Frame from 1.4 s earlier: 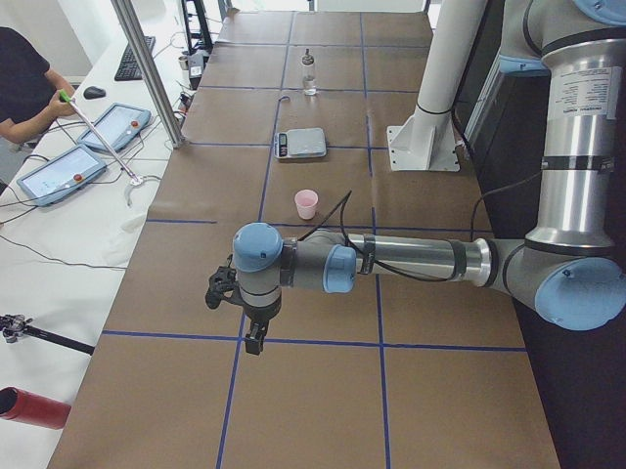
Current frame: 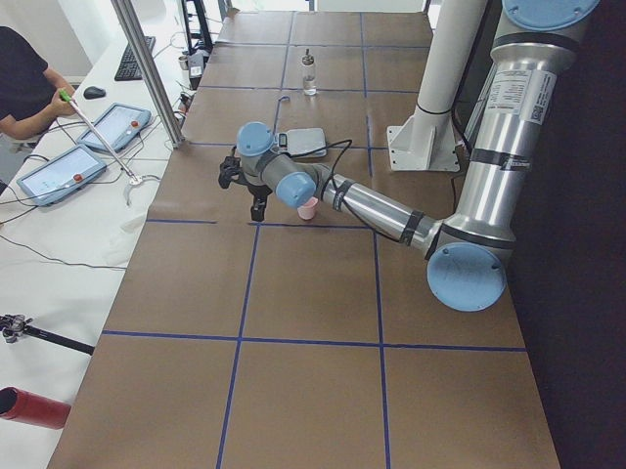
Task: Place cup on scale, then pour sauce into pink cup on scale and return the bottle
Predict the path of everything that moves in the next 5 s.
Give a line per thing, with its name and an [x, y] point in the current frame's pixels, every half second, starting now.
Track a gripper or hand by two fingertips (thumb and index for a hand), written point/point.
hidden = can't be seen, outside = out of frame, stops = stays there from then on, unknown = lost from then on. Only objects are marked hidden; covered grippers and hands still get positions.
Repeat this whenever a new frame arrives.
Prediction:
pink cup: [306, 204] [306, 204] [306, 204] [305, 200] [304, 195] [303, 190] [303, 166] [302, 140] [302, 128] stops
human hand on the left: [62, 93]/[73, 105] [62, 93]/[73, 105] [62, 93]/[73, 105] [62, 93]/[73, 105] [62, 94]/[73, 106] [62, 95]/[73, 106] [61, 95]/[72, 108] [61, 96]/[71, 109] [54, 89]/[63, 100] [42, 76]/[50, 83] [40, 73]/[49, 80]
robot's left gripper: [261, 218]/[268, 193] [292, 205]/[291, 183] [303, 211]/[301, 190] [310, 217]/[308, 196] [312, 215]/[311, 204] [309, 202]/[309, 201] [299, 162]/[299, 161] [306, 134]/[305, 133] [308, 132]/[308, 131] [307, 135]/[307, 134] [312, 124]/[306, 111]

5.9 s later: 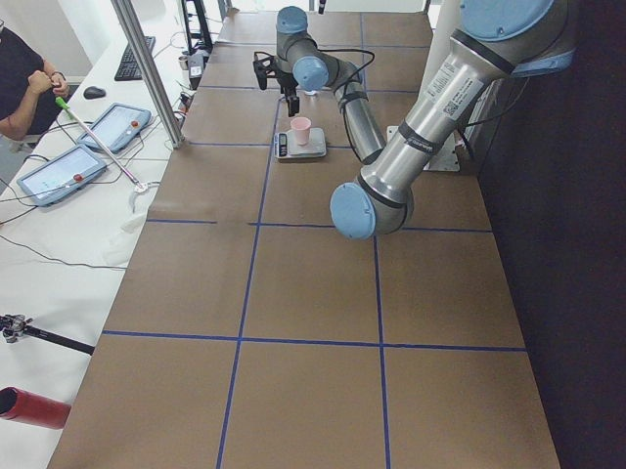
clear glass sauce bottle: [308, 74] [308, 74] [308, 74] [308, 74] [308, 74] [308, 74] [308, 74] [308, 74] [305, 71] [303, 68] [294, 66]
robot's left gripper: [286, 125]/[281, 103] [273, 154]/[273, 131] [254, 184]/[261, 163] [248, 195]/[257, 173] [247, 196]/[257, 175] [247, 195]/[257, 173] [247, 194]/[257, 172] [248, 193]/[257, 172] [247, 192]/[257, 171] [247, 192]/[256, 170] [245, 197]/[255, 176]
robot's right gripper: [327, 26]/[329, 21] [330, 44]/[331, 38] [321, 65]/[321, 56] [315, 76]/[316, 65] [312, 83]/[313, 71] [310, 89]/[311, 76] [309, 89]/[310, 77] [306, 86]/[308, 74] [303, 83]/[304, 75] [298, 78]/[298, 69] [289, 78]/[288, 69]

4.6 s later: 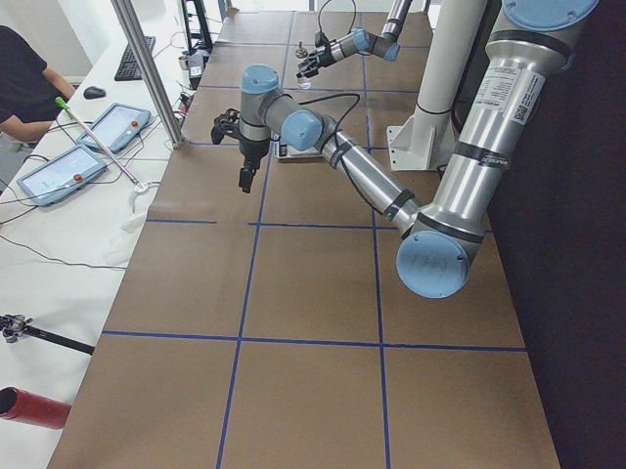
clear glass sauce bottle: [302, 67] [293, 66] [291, 67] [292, 70] [293, 75] [292, 80] [290, 86] [290, 85] [290, 83] [290, 83] [295, 88]
robot's left gripper: [247, 192]/[256, 171] [244, 199]/[254, 178] [240, 205]/[250, 183] [226, 219]/[240, 197] [219, 242]/[236, 220] [219, 247]/[237, 225] [218, 253]/[235, 230] stops
robot's right gripper: [296, 77]/[296, 68] [288, 78]/[287, 69] [287, 80]/[284, 68] [290, 83]/[287, 67] [289, 81]/[285, 66] [288, 84]/[285, 71] [286, 90]/[282, 79] [284, 83]/[281, 75] [283, 80]/[280, 73] [287, 90]/[284, 79] [290, 99]/[287, 84]

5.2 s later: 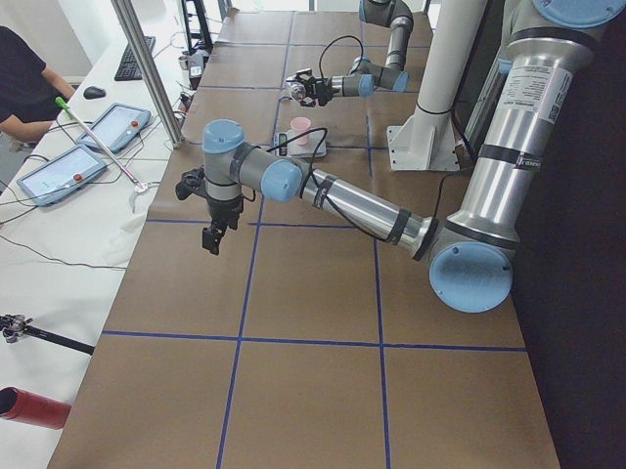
clear glass sauce bottle: [296, 90] [297, 80] [298, 71] [299, 64] [302, 64] [304, 70] stops
robot's left gripper: [216, 252]/[233, 230] [215, 251]/[233, 228] [214, 244]/[232, 222] stops
robot's right gripper: [291, 99]/[288, 84] [292, 97]/[289, 83] [288, 86]/[287, 77] [295, 75]/[296, 67] [296, 73]/[298, 66] [299, 79]/[300, 72] [300, 81]/[301, 74] [301, 82]/[302, 75] [302, 83]/[302, 75] [306, 85]/[306, 74] [321, 81]/[320, 70]

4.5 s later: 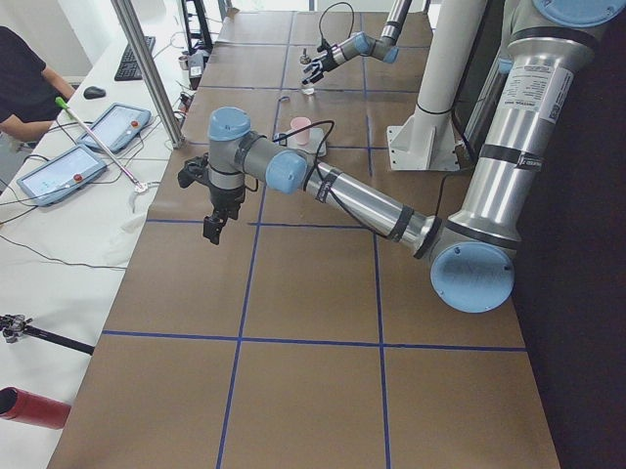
robot's left gripper: [216, 242]/[233, 220] [216, 240]/[234, 218] [216, 239]/[233, 217] [216, 238]/[234, 216] [221, 248]/[239, 225] [224, 289]/[241, 261] [243, 320]/[256, 287] [254, 340]/[264, 306] [260, 351]/[270, 316] [266, 356]/[276, 321] [266, 356]/[276, 321]
robot's right gripper: [305, 85]/[305, 74] [319, 81]/[318, 71] [332, 68]/[330, 56] [329, 38]/[326, 31] [315, 22]/[310, 16] [310, 9]/[306, 3] [314, 8]/outside stops

